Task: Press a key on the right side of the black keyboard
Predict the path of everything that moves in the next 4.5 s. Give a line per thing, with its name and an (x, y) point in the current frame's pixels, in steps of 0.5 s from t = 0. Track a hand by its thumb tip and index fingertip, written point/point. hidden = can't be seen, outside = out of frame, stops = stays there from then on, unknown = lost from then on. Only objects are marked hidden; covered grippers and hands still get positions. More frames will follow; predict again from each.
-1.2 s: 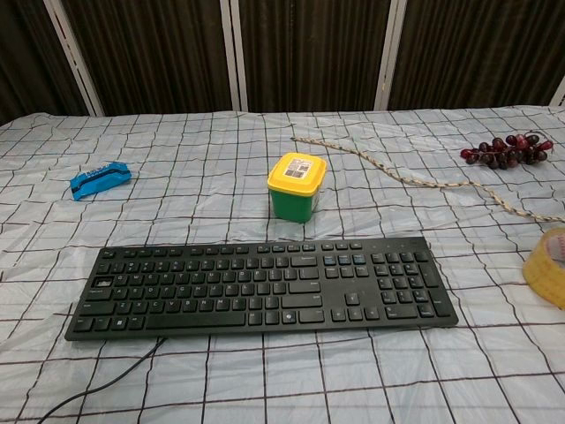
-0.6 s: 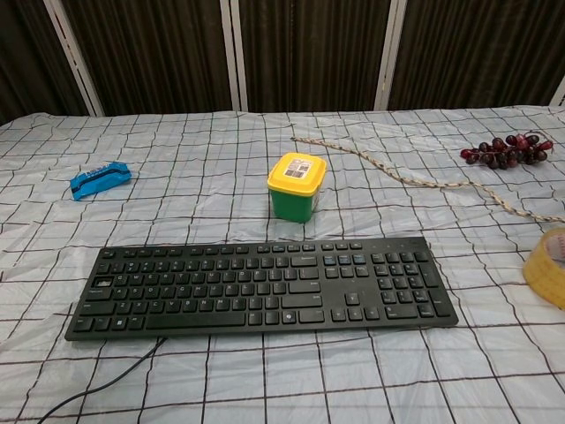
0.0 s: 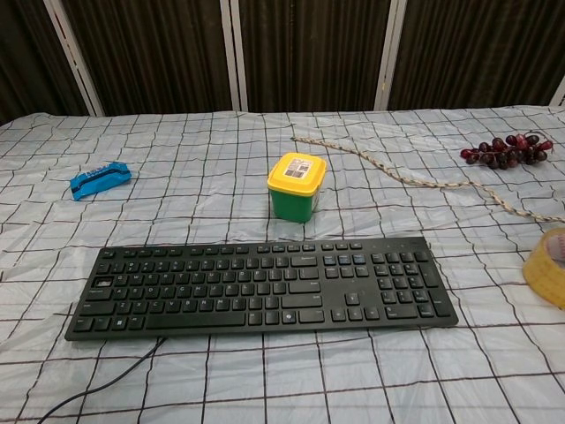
right robot hand: outside outside (479, 271)/(433, 190) (441, 277)/(401, 212) (421, 279)/(386, 233) (413, 285)/(380, 246) (406, 292)/(375, 257) (403, 293)/(374, 259) (402, 281)/(373, 243) (469, 198)/(433, 114)

